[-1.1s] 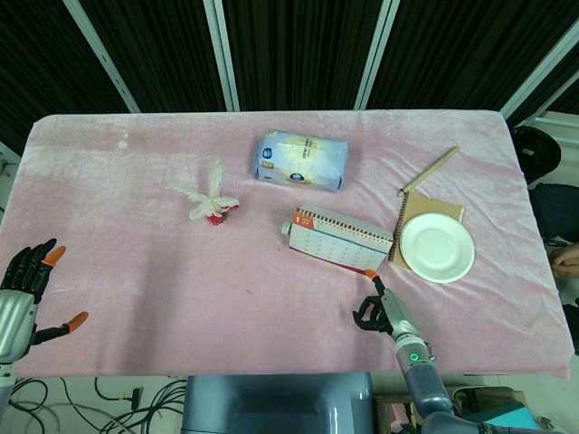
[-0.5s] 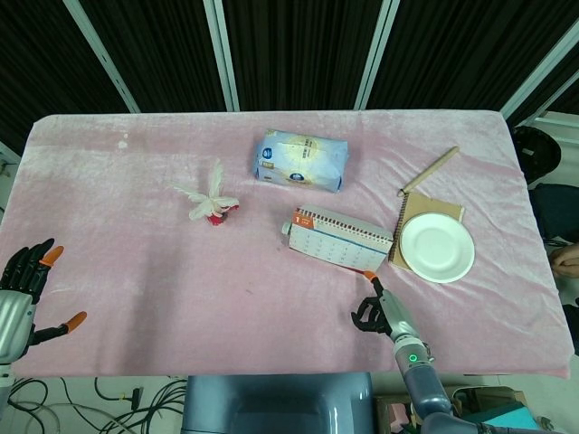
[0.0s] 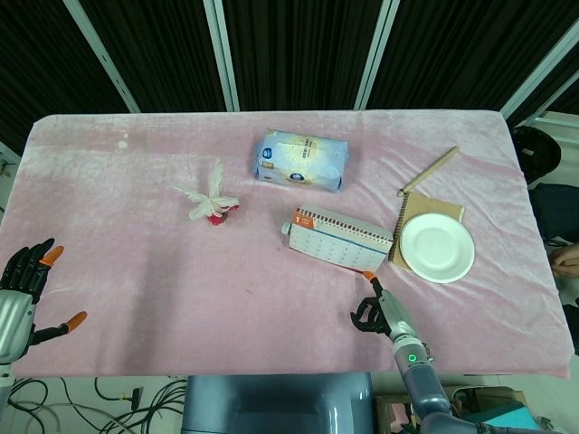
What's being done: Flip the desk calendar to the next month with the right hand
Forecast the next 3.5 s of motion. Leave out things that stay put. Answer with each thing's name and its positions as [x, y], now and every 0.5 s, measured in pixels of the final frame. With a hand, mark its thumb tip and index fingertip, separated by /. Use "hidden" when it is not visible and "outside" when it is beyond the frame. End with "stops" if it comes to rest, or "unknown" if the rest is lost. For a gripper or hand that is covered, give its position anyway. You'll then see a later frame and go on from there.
spiral desk calendar: [339, 239] [338, 240] [335, 242] [334, 243] [341, 238] [346, 219] [342, 231] [342, 231]
right robot hand: [352, 314]/[364, 272] [347, 311]/[358, 271] [337, 308]/[347, 269] [328, 305]/[337, 263] [348, 274]/[352, 223] [374, 252]/[386, 185] [396, 265]/[400, 195] [417, 273]/[423, 200]

